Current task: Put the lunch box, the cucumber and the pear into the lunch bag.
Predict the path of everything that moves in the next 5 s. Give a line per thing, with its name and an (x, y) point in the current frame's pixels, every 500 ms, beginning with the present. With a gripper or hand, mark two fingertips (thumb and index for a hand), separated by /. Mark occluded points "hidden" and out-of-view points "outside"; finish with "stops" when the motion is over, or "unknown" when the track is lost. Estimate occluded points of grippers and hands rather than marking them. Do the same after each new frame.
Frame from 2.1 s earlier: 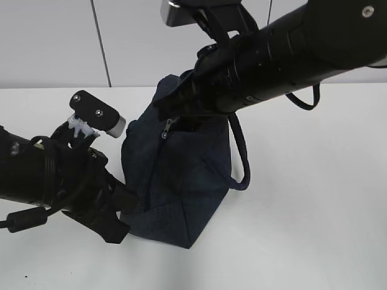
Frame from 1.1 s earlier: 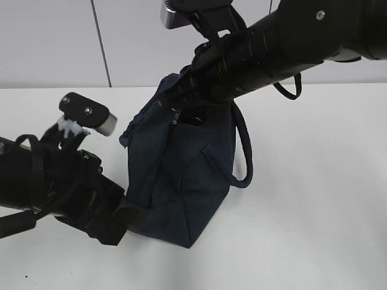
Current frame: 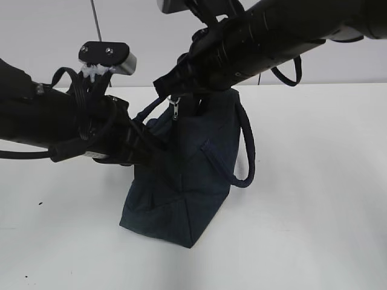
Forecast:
dark blue lunch bag: (182, 166) (184, 166) (181, 168) (176, 170) stops
robot's left gripper: (166, 153)/(166, 153) (163, 154)/(163, 154) (150, 175)/(150, 175) (141, 182)/(143, 183) (106, 137)/(128, 145) (84, 123)/(109, 130) (84, 123)/(109, 129) stops
robot's right gripper: (177, 87)/(177, 87) (202, 86)/(202, 86) (220, 72)/(220, 72) (230, 66)/(231, 65) (186, 96)/(208, 94) (170, 94)/(193, 98) (166, 131)/(188, 137) (167, 127)/(188, 128) (167, 136)/(186, 136) (158, 138)/(177, 139) (160, 145)/(174, 145)

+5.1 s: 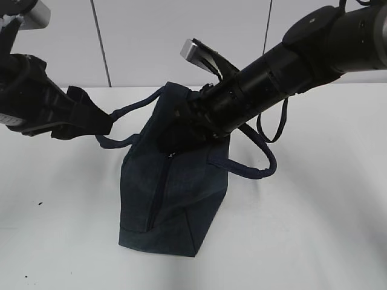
robot's left gripper: (84, 120)/(109, 126) (85, 122)/(108, 128) (70, 124)/(92, 131) outside/(2, 178) outside stops
robot's right gripper: (161, 145)/(174, 145) (165, 143)/(173, 142) (213, 119)/(222, 116) (337, 188)/(350, 182) outside outside stops

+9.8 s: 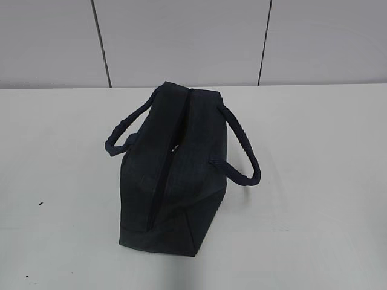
hand on the left: outside outside outside outside outside outside outside (233, 208)/(215, 205) (180, 173)/(162, 176) (111, 144)/(93, 153) (140, 156)/(123, 166)
hand on the right: outside outside outside outside outside outside outside (170, 124)/(166, 119) (186, 203)/(159, 182) outside outside

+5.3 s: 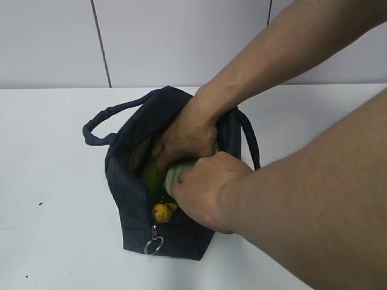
dark blue lunch bag: (172, 173) (145, 168) (119, 163) (92, 158) stops
hand on the left: (197, 169)/(180, 180) (165, 160)/(149, 170) (133, 151)/(117, 161) (101, 142)/(86, 151) outside outside outside outside outside outside outside

